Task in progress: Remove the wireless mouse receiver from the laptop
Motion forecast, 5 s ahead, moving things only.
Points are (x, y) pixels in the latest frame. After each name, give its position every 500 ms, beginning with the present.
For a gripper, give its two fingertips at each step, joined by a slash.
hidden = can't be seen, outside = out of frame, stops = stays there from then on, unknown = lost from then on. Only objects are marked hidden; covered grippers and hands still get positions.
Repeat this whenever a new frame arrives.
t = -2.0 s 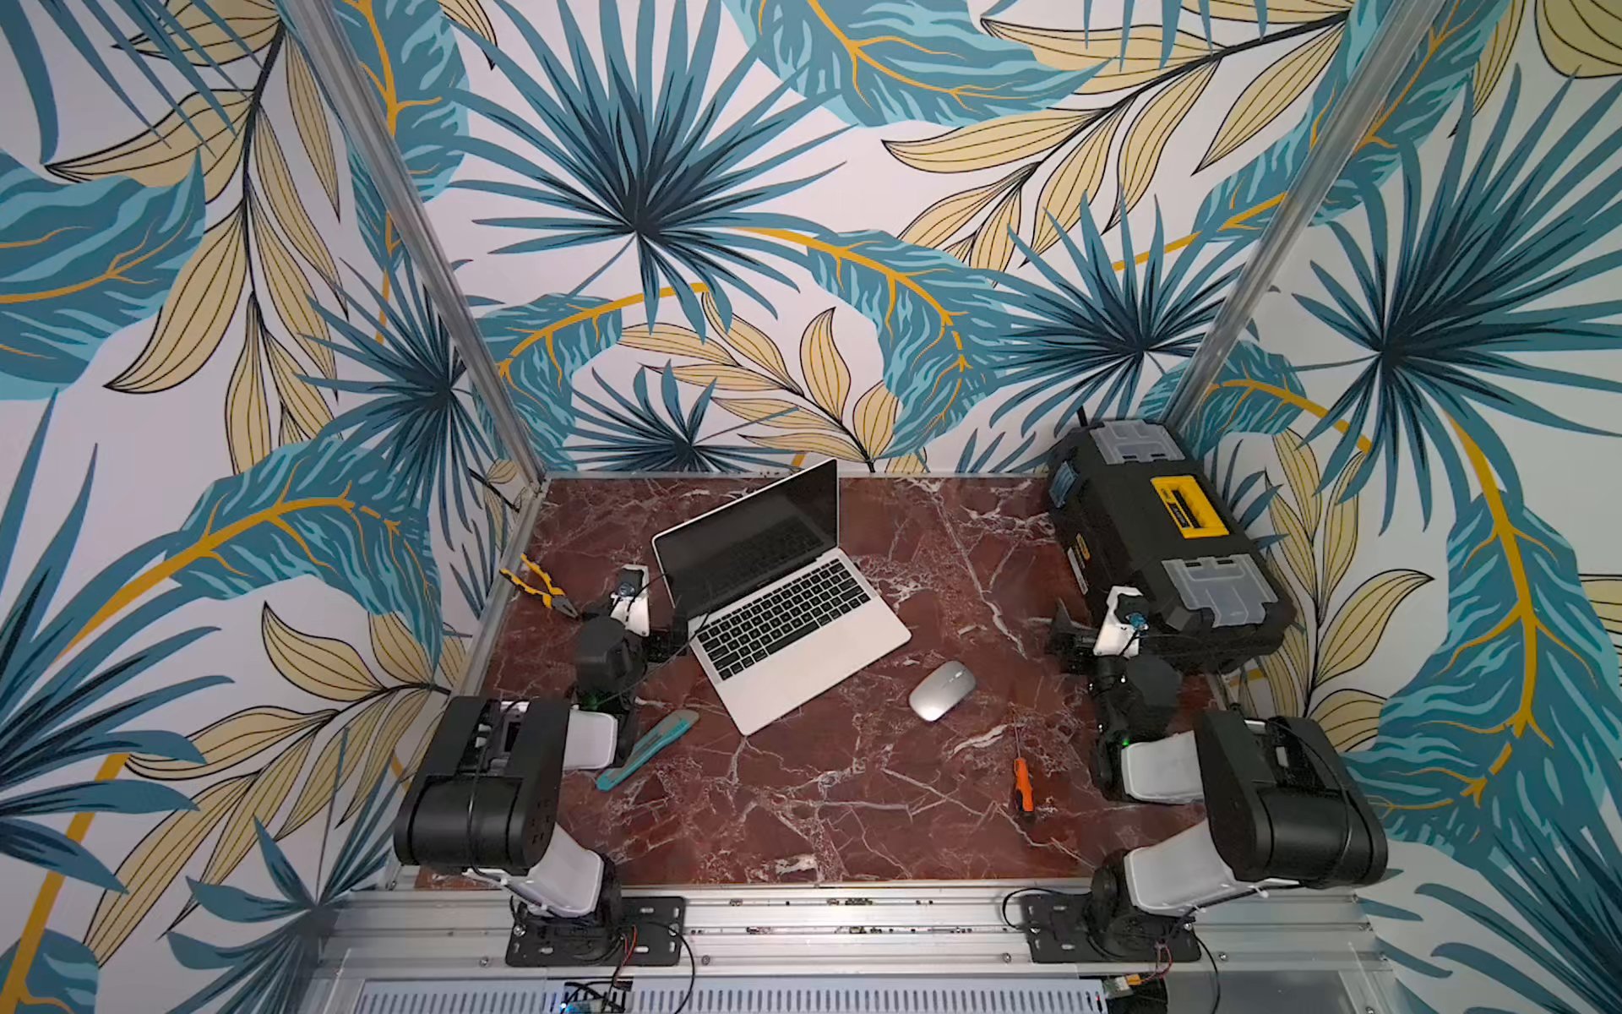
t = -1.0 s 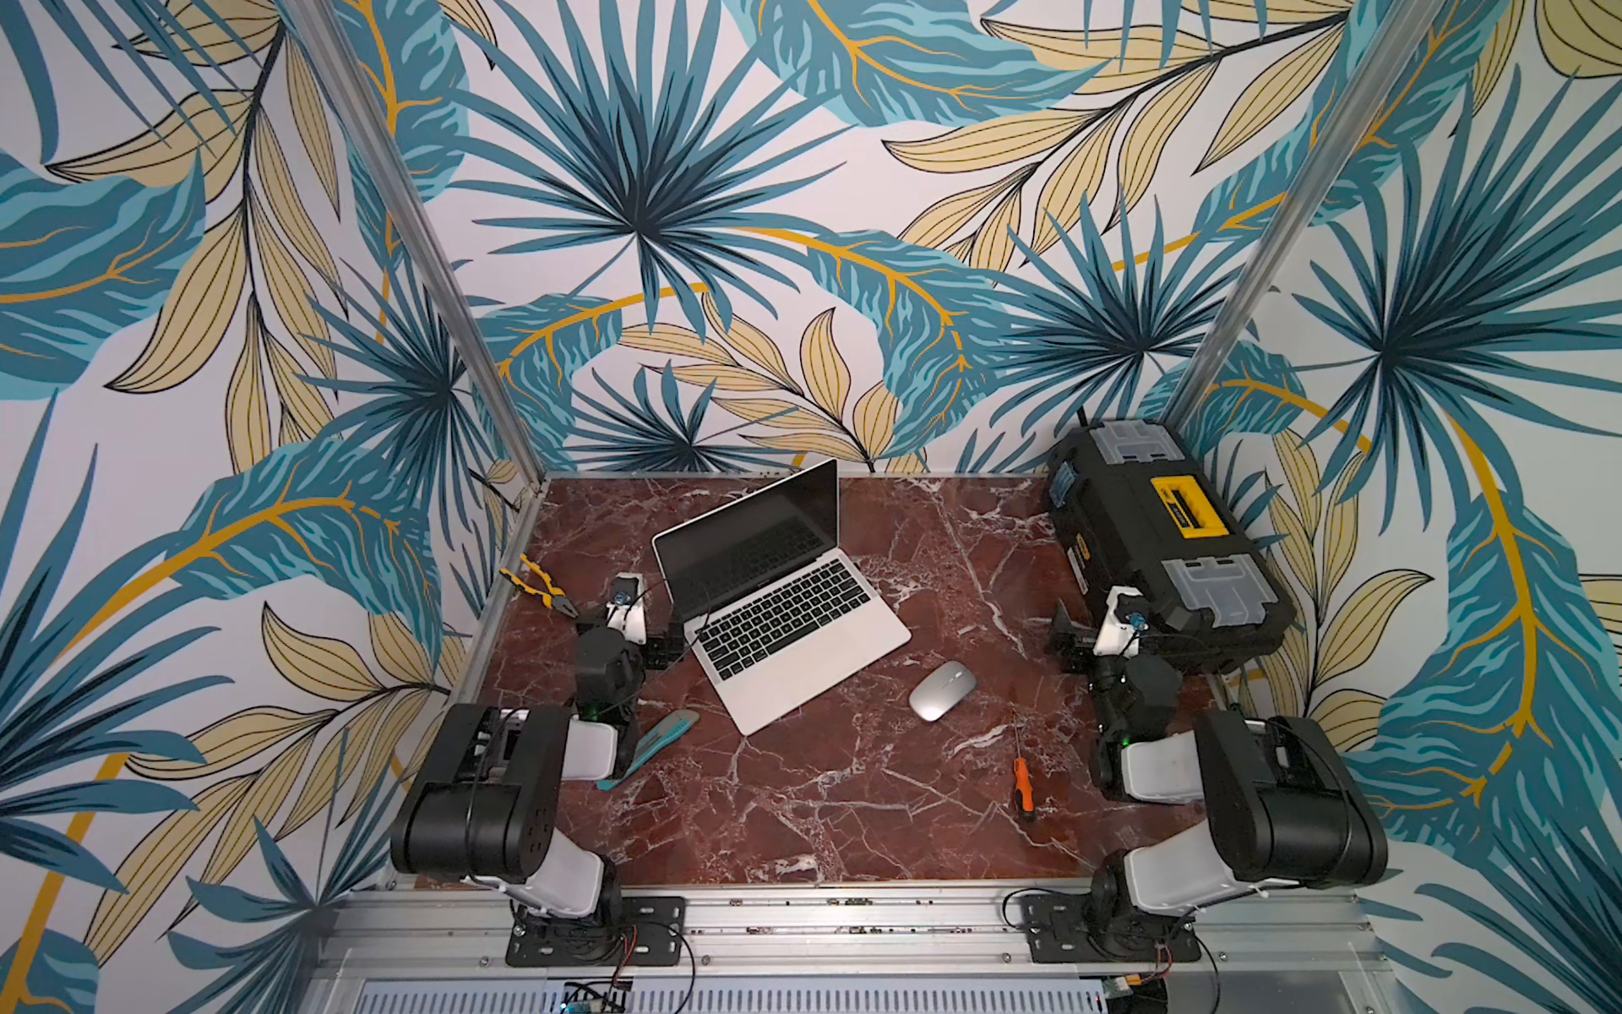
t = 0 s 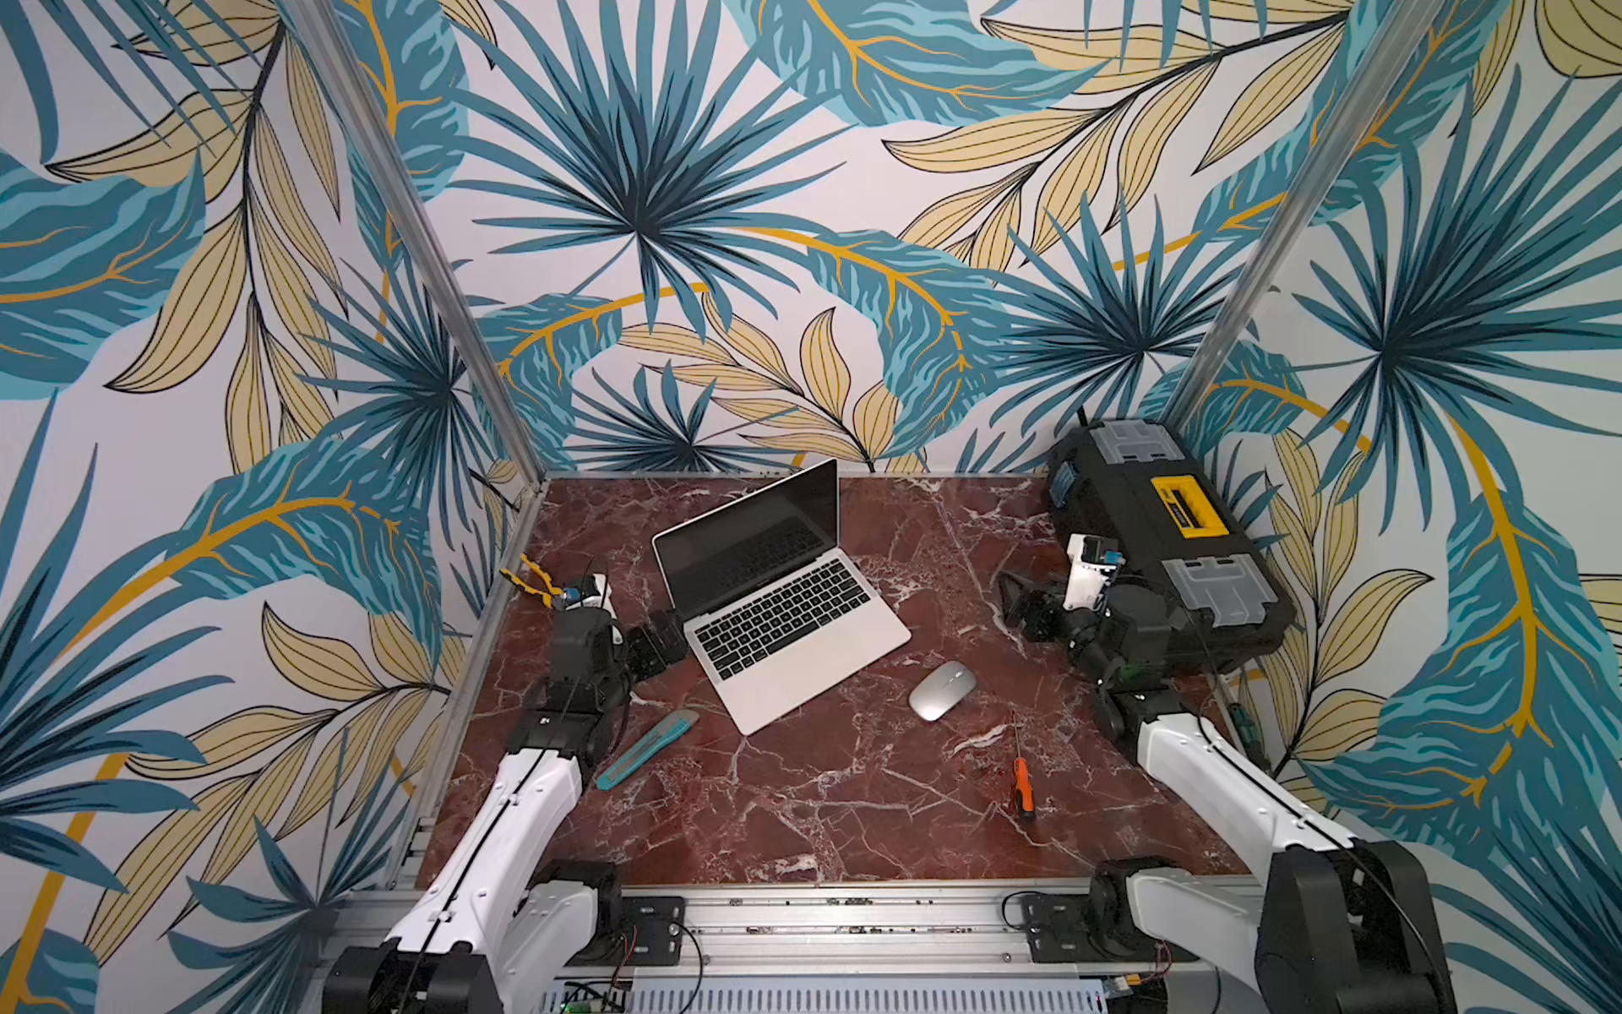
silver and white wireless mouse: (940, 690) (940, 690) (940, 690) (940, 690) (941, 690) (945, 690) (942, 682) (926, 638) (908, 579) (914, 609) (917, 616)
left gripper: (687, 651)/(674, 611) (788, 679)/(791, 657) (927, 711)/(945, 671) (945, 717)/(959, 679) (958, 722)/(932, 679) (966, 711)/(930, 676) (963, 700)/(928, 667) (948, 650)/(922, 619) (928, 581)/(941, 554) (932, 607)/(943, 586) (935, 611)/(945, 593)
right gripper: (1001, 613)/(1004, 575) (971, 626)/(973, 596) (994, 641)/(1000, 611) (1020, 651)/(1030, 621) (1034, 649)/(1044, 619) (1034, 649)/(1044, 619) (1033, 647)/(1041, 617) (1017, 638)/(1020, 607) (961, 642)/(979, 603) (916, 668)/(947, 614) (894, 656)/(930, 616)

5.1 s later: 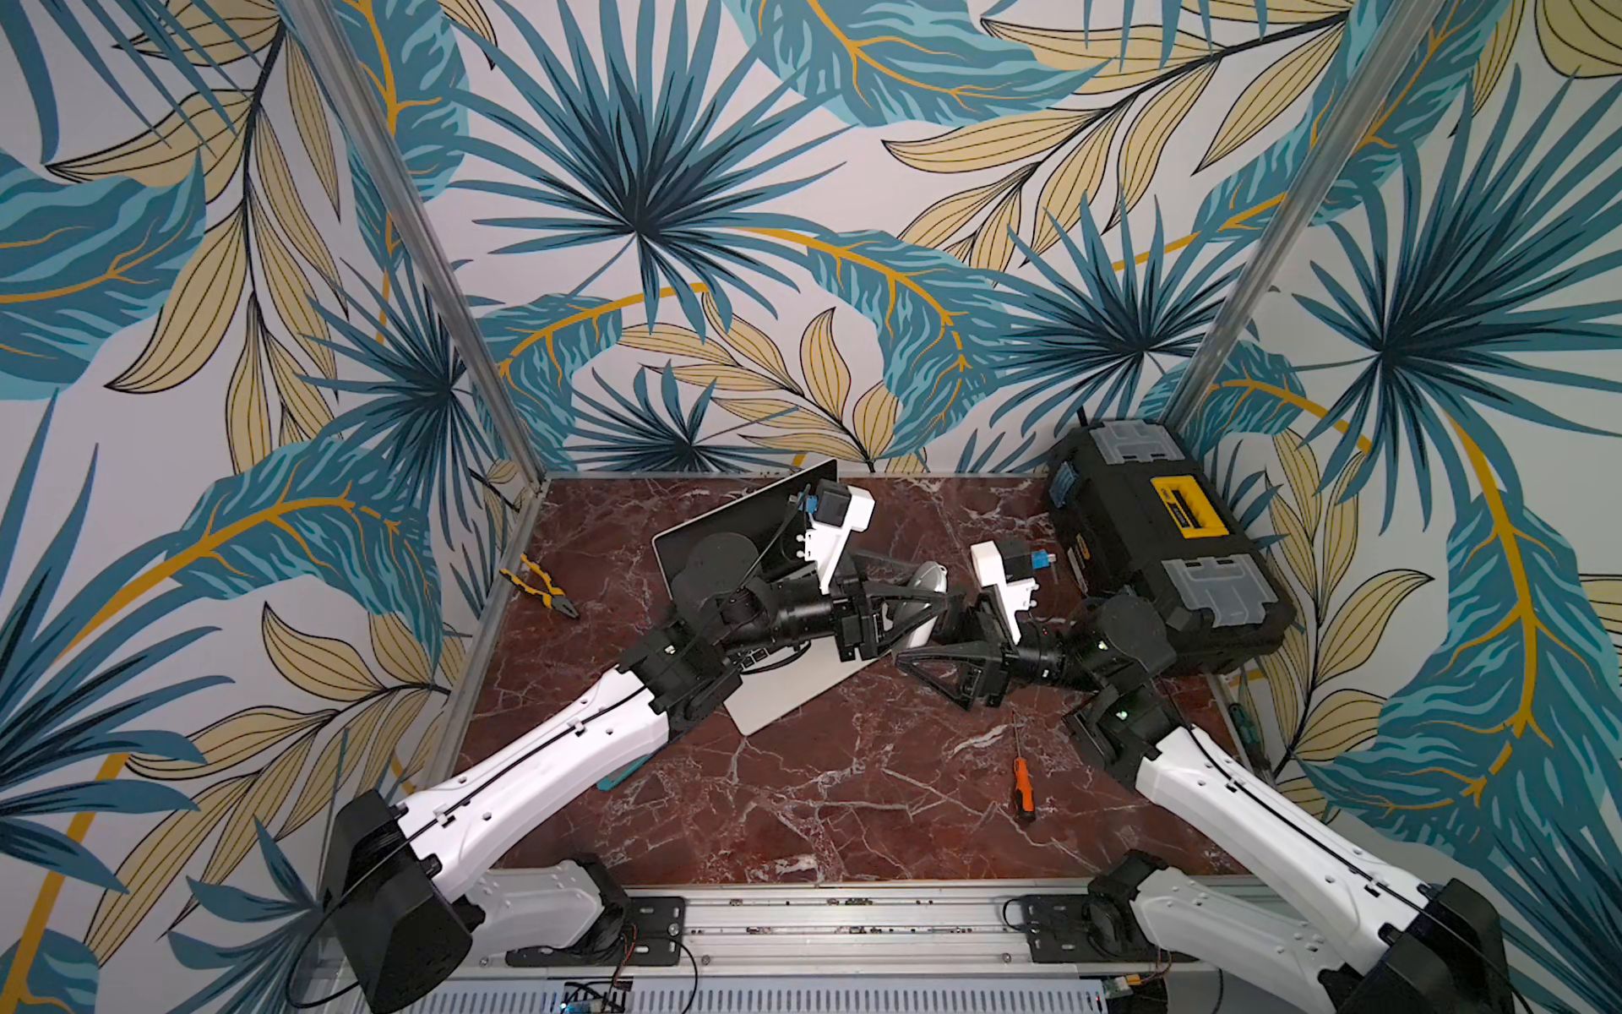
silver and white wireless mouse: (917, 616) (907, 621) (908, 695) (914, 762) stops
small USB mouse receiver: hidden hidden (857, 563) (857, 563) (857, 563) (857, 563) (857, 563) (857, 563) (885, 589) hidden (892, 619)
left gripper: (935, 611)/(945, 593) (930, 626)/(928, 578) (768, 672)/(777, 634) (765, 687)/(770, 654) (763, 686)/(764, 653) (744, 680)/(733, 643) (737, 668)/(719, 633) (730, 657)/(717, 627) (730, 626)/(722, 600) (730, 621)/(725, 598) (717, 659)/(715, 629)
right gripper: (892, 654)/(928, 616) (882, 649)/(905, 606) (888, 712)/(917, 684) (895, 778)/(929, 750) (884, 762)/(922, 737) (879, 678)/(900, 652) (878, 604)/(884, 577) (865, 611)/(877, 585) (867, 656)/(884, 633) (852, 690)/(869, 669) (879, 649)/(890, 636)

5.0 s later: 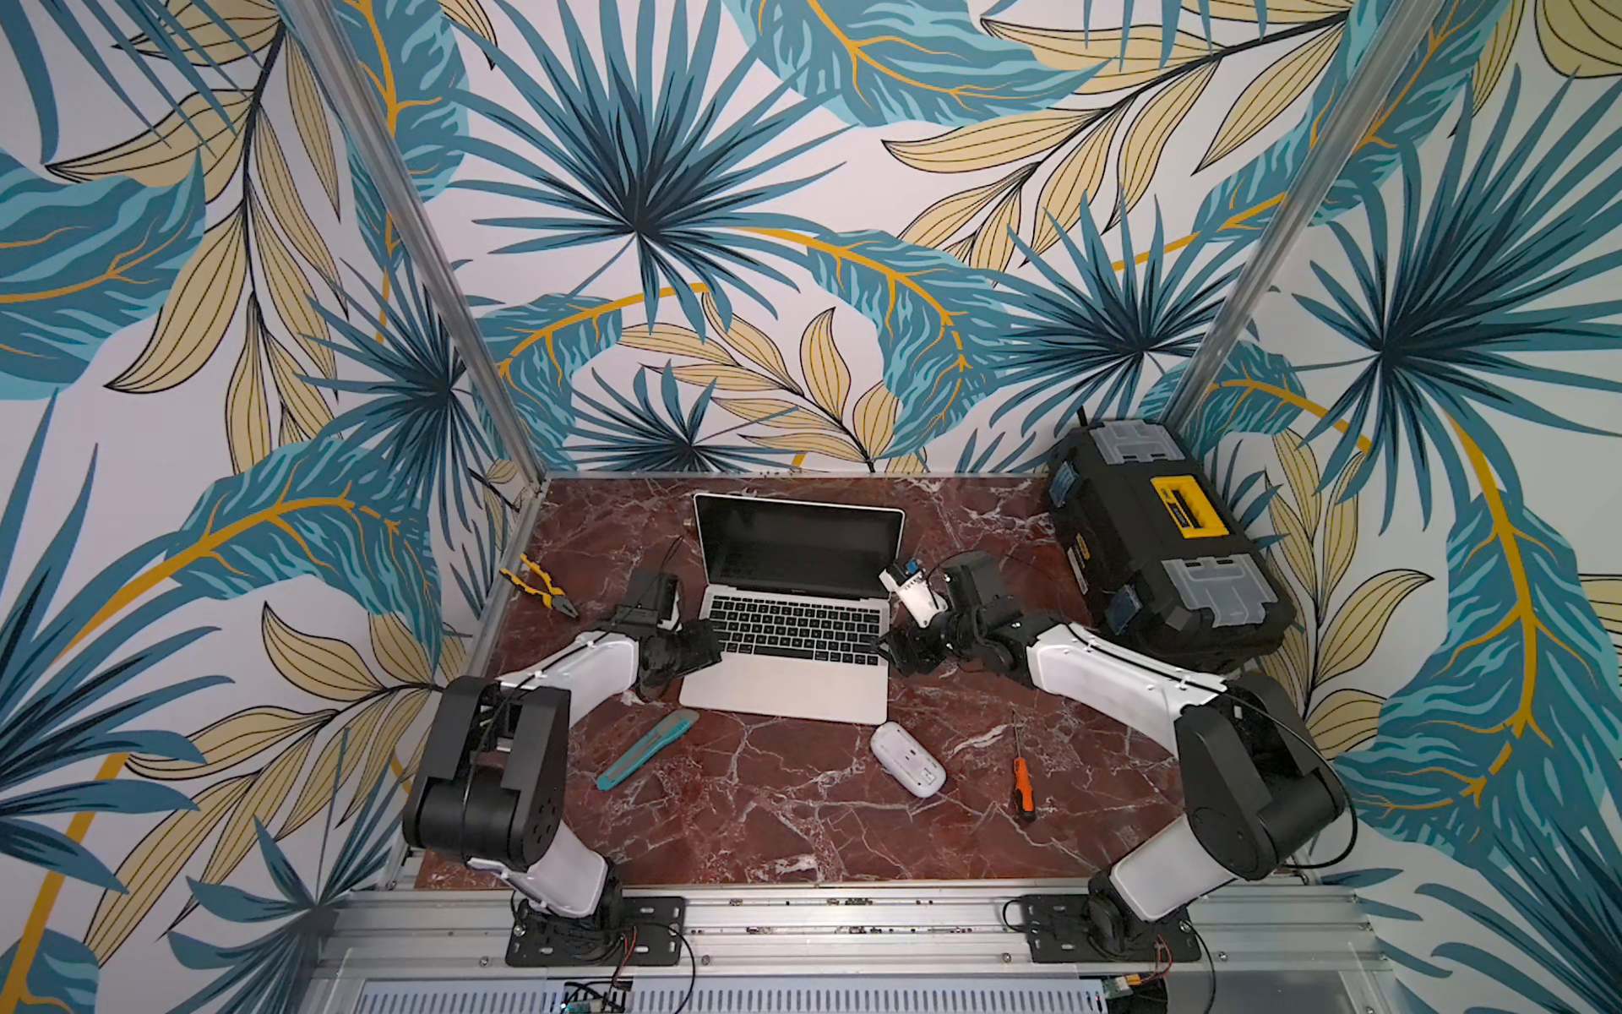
right gripper: (879, 649)/(890, 636) (907, 661)/(914, 648) (922, 654)/(928, 641) (905, 652)/(912, 635) (896, 647)/(902, 626) (890, 633)/(892, 611) (887, 623)/(887, 603) stops

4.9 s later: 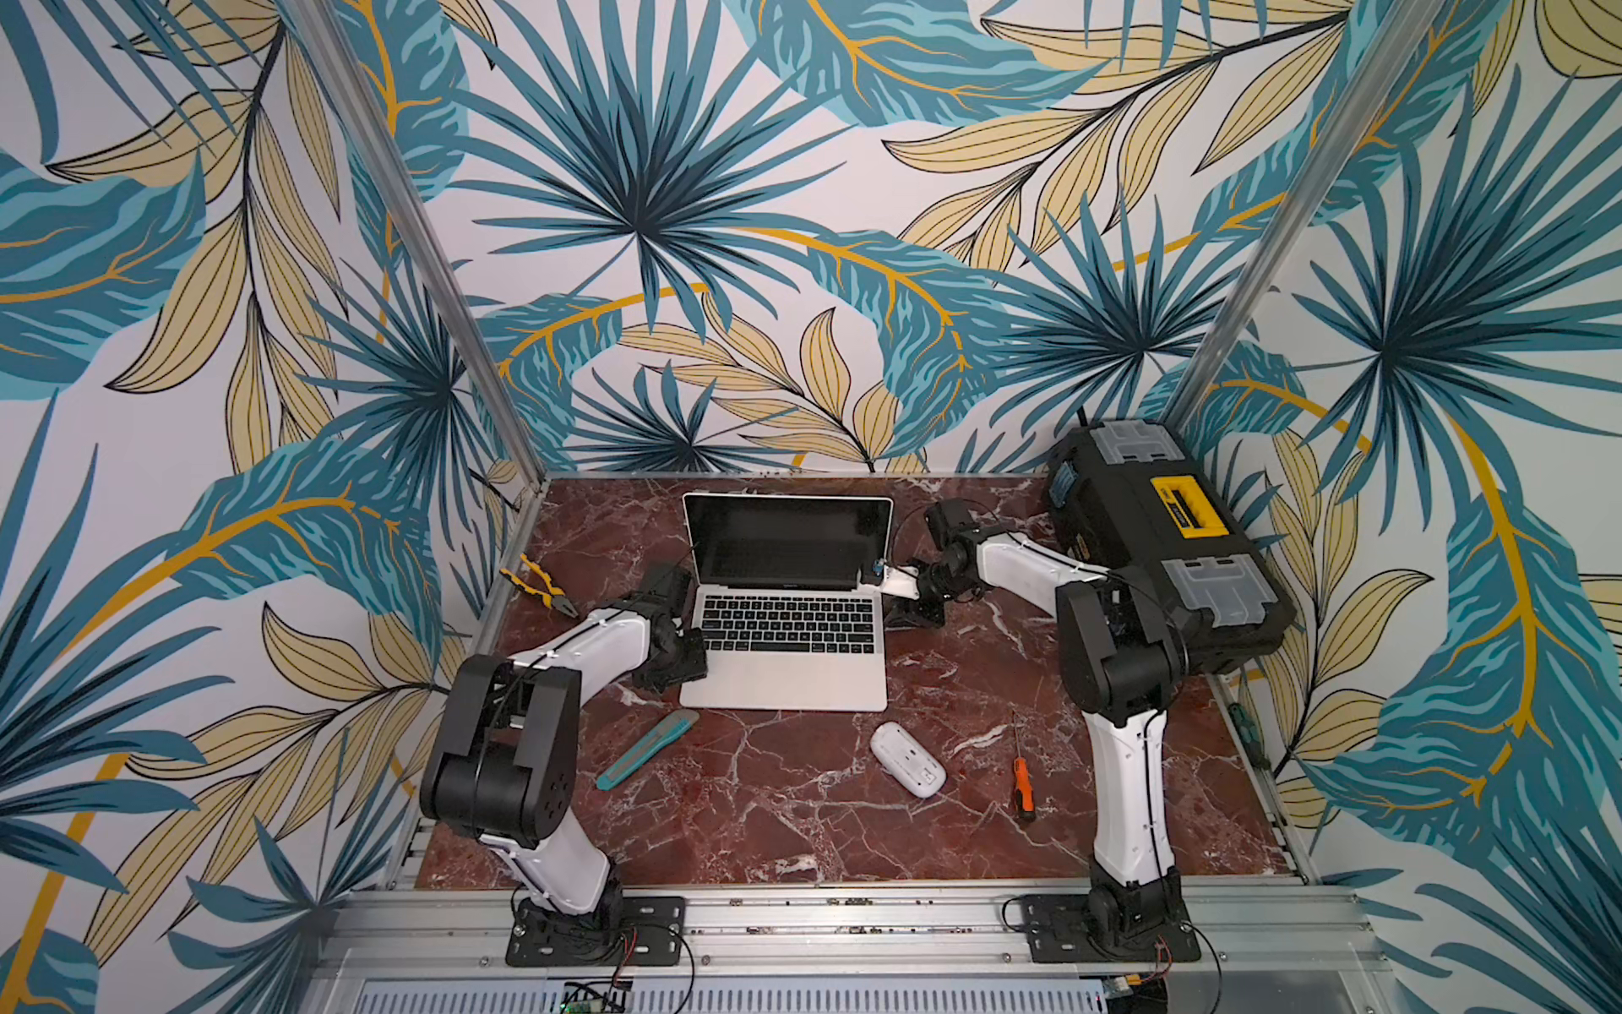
small USB mouse receiver: (884, 608) (884, 608) (884, 608) (884, 608) (889, 610) (906, 623) (922, 640) (945, 659) (948, 681) stops
left gripper: (707, 677)/(705, 639) (707, 677)/(705, 639) (707, 677)/(705, 639) (707, 677)/(705, 639) (707, 677)/(705, 639) (707, 677)/(705, 639) (731, 679)/(737, 645) (857, 736)/(886, 712) (883, 774)/(919, 760) (889, 785)/(920, 774) (892, 797)/(905, 774)
right gripper: (884, 613)/(884, 603) (884, 613)/(884, 603) (884, 613)/(884, 603) (884, 613)/(884, 603) (889, 616)/(889, 605) (906, 628)/(908, 618) (922, 645)/(925, 635) (945, 666)/(947, 656) (948, 689)/(950, 679) stops

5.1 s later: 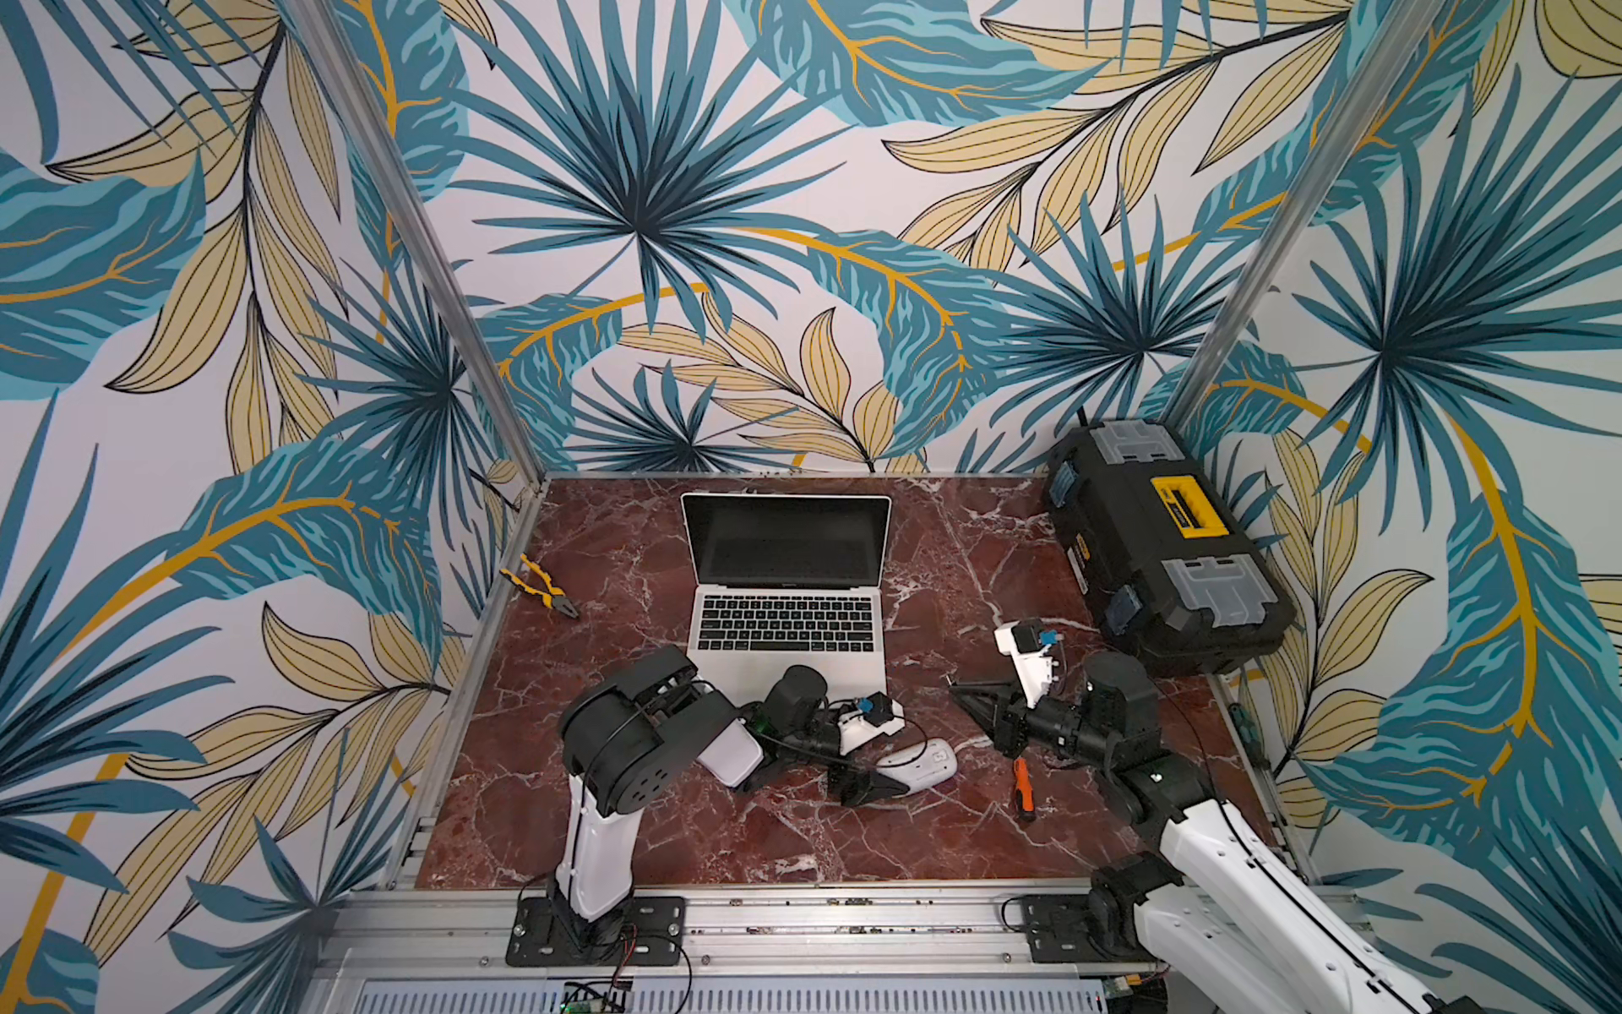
left gripper: (892, 799)/(902, 773) (906, 796)/(896, 756) (911, 795)/(894, 748) (905, 791)/(890, 748) (892, 799)/(877, 755) stops
right gripper: (950, 690)/(953, 679) (949, 691)/(952, 681) (948, 692)/(950, 682) (945, 695)/(948, 684) (938, 697)/(940, 687) (933, 677)/(938, 667) (920, 750)/(922, 740) (915, 763)/(917, 753) stops

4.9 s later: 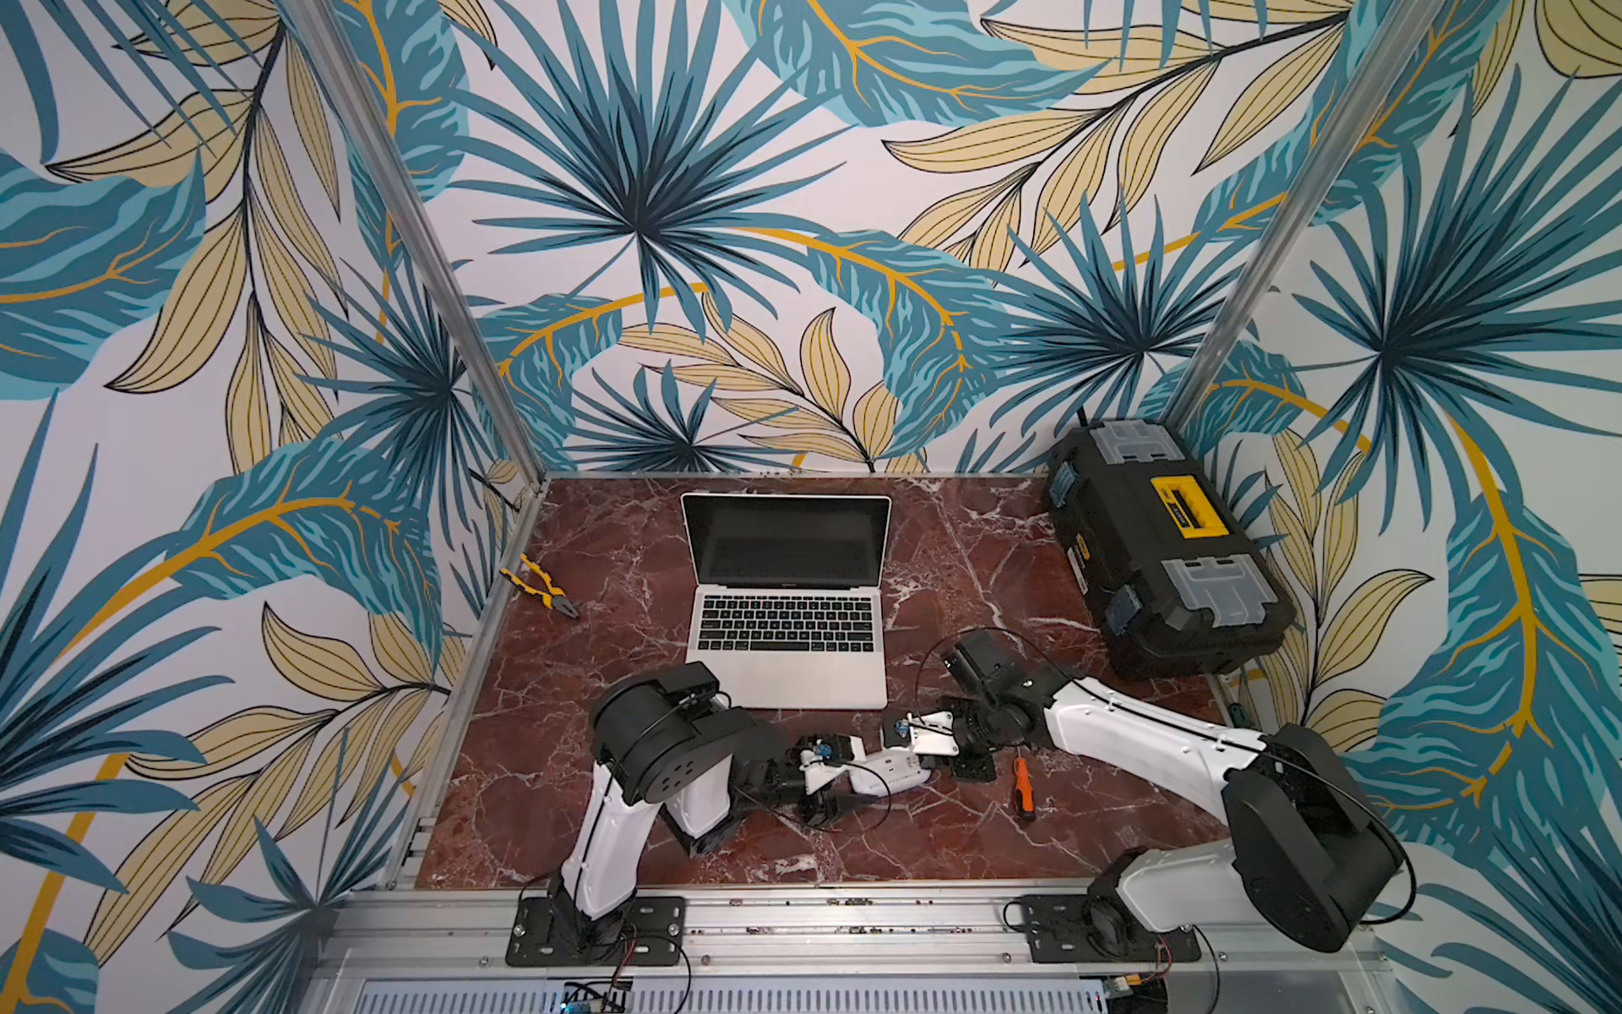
right gripper: (912, 766)/(915, 755) (912, 768)/(915, 753) (925, 748)/(928, 730) (912, 702)/(915, 692) (920, 748)/(922, 738) stops

